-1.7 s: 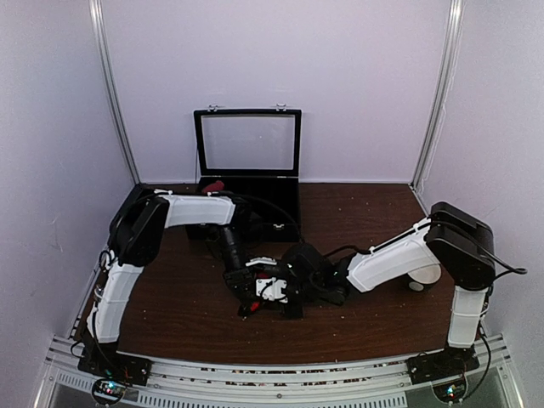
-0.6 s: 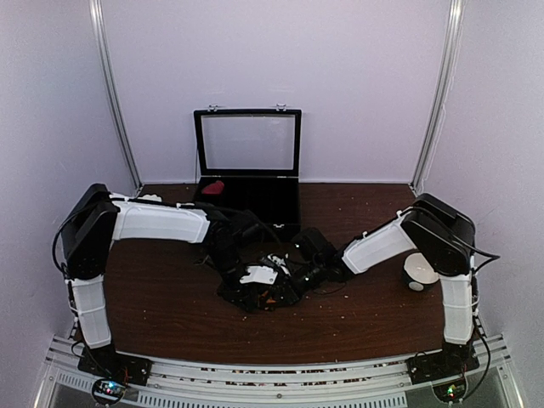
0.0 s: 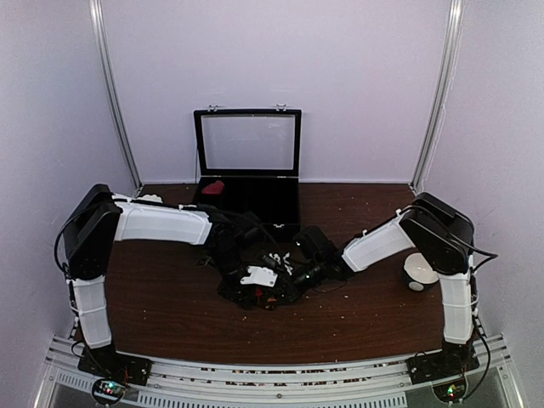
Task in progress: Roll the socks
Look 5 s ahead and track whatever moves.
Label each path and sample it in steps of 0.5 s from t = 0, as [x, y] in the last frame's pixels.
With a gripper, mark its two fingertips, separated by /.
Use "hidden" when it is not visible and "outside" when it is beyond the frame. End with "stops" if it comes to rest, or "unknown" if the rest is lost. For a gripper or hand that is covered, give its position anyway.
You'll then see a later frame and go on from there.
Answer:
left gripper: [249, 308]/[259, 298] [252, 304]/[261, 295] [253, 300]/[262, 292] [256, 295]/[264, 288] [256, 294]/[261, 287] [254, 294]/[259, 288] [254, 295]/[259, 290] [254, 295]/[259, 290] [254, 295]/[259, 290] [253, 292]/[259, 286] [245, 288]/[251, 281]
right gripper: [268, 304]/[264, 293] [267, 304]/[264, 293] [270, 303]/[267, 292] [276, 303]/[275, 290] [293, 322]/[291, 312] [320, 322]/[313, 314] [280, 332]/[274, 326] [273, 300]/[268, 290] [275, 305]/[270, 294] [274, 306]/[271, 295] [271, 301]/[271, 290]

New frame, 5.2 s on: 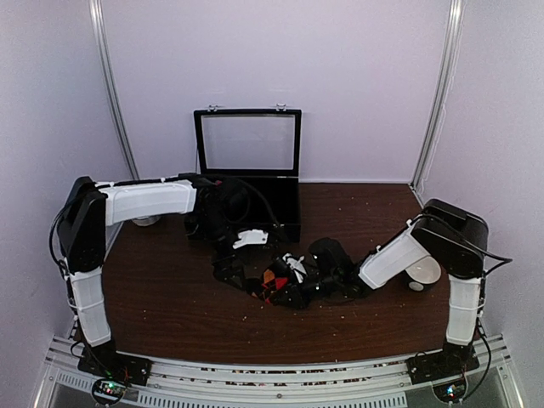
left gripper: [241, 287]/[247, 280] [253, 298]/[263, 282] [258, 301]/[266, 289] [262, 303]/[269, 295] [258, 304]/[265, 298] [254, 302]/[260, 297] [255, 302]/[261, 298] [255, 302]/[261, 298] [255, 301]/[261, 297] [253, 290]/[258, 286] [240, 273]/[246, 268]
right gripper: [270, 300]/[272, 288] [272, 300]/[274, 289] [276, 301]/[277, 291] [280, 301]/[281, 292] [290, 316]/[289, 308] [313, 327]/[307, 319] [313, 318]/[306, 308] [277, 325]/[271, 315] [275, 318]/[269, 305] [275, 312]/[270, 299] [273, 305]/[271, 293]

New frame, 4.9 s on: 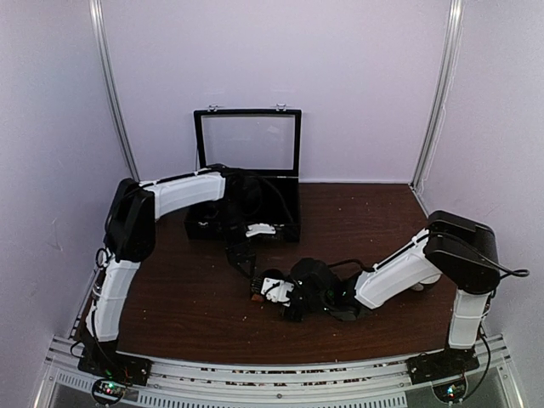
black, red and orange argyle socks: [269, 286] [269, 287] [267, 286] [269, 286] [272, 286] [273, 286] [273, 285] [270, 288] [264, 293] [259, 298] [259, 298]
left gripper: [250, 277]/[254, 273] [214, 259]/[225, 254] [230, 279]/[239, 277] [244, 283]/[254, 278] [257, 287]/[269, 278] [264, 286]/[274, 278] [267, 287]/[274, 282] [264, 290]/[270, 286] [258, 295]/[264, 291] [253, 299]/[258, 296] [253, 299]/[258, 296]
right gripper: [275, 308]/[271, 295] [269, 298]/[269, 286] [267, 297]/[266, 283] [271, 296]/[270, 283] [275, 295]/[274, 283] [284, 305]/[285, 300] [287, 333]/[284, 326] [288, 337]/[283, 330] [286, 323]/[281, 316] [282, 313]/[277, 305] [270, 326]/[265, 318]

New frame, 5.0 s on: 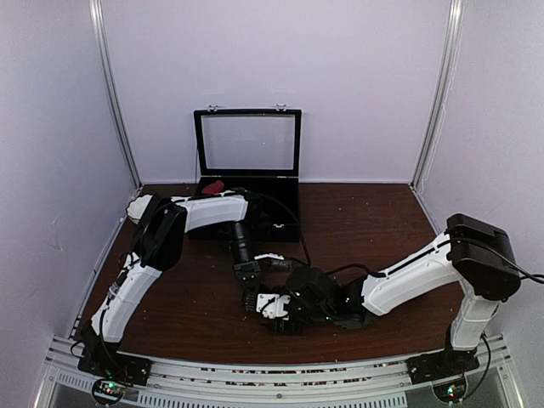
black, red and orange argyle socks: [259, 298] [257, 296] [256, 294] [258, 292] [261, 291] [264, 290] [266, 290] [266, 290] [264, 289] [250, 290] [244, 228]
left gripper: [253, 299]/[258, 296] [251, 298]/[256, 294] [240, 280]/[245, 276] [243, 295]/[249, 289] [252, 300]/[262, 291] [256, 298]/[266, 289] [259, 297]/[269, 288] [256, 298]/[268, 290] [254, 298]/[266, 291] [241, 292]/[254, 287] [236, 231]/[244, 224]
right gripper: [269, 327]/[264, 319] [265, 313]/[262, 302] [260, 305]/[260, 293] [260, 299]/[259, 287] [266, 296]/[264, 284] [270, 294]/[269, 282] [274, 292]/[273, 280] [275, 292]/[274, 280] [275, 290]/[273, 278] [275, 287]/[273, 274] [310, 265]/[306, 258]

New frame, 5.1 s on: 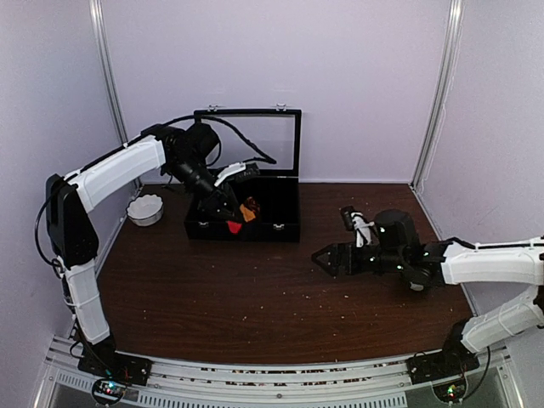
black, red and orange argyle socks: [243, 218] [243, 206] [236, 216] [233, 223] [233, 220] [221, 195] [210, 183] [210, 180] [207, 193] [208, 200] [209, 202]
left gripper: [235, 221]/[243, 214] [236, 210]/[241, 203] [229, 219]/[234, 211] [224, 223]/[229, 215] [225, 220]/[230, 212] [215, 196]/[221, 189] [206, 186]/[212, 180] [205, 183]/[211, 178] [201, 195]/[208, 190] [201, 202]/[210, 196] [202, 203]/[212, 199]
right gripper: [315, 262]/[311, 256] [283, 230]/[280, 222] [240, 210]/[238, 202] [231, 202]/[229, 195] [234, 204]/[231, 197] [249, 199]/[246, 192] [285, 214]/[281, 206] [295, 209]/[292, 201] [296, 208]/[293, 200] stops

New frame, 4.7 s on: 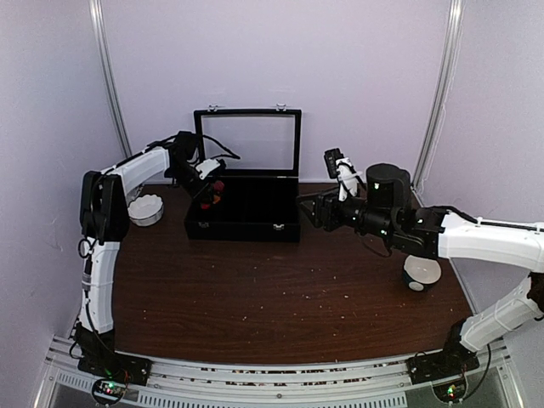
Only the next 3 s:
left gripper: [202, 203]/[212, 198] [202, 203]/[212, 200] [200, 204]/[211, 202] [198, 193]/[211, 189] [179, 196]/[193, 188] [147, 234]/[155, 223] [147, 253]/[150, 234]
right gripper: [298, 205]/[296, 198] [301, 209]/[298, 202] [303, 212]/[300, 205] [308, 209]/[305, 203] [343, 221]/[342, 207] [402, 247]/[406, 222] [421, 244]/[427, 225]

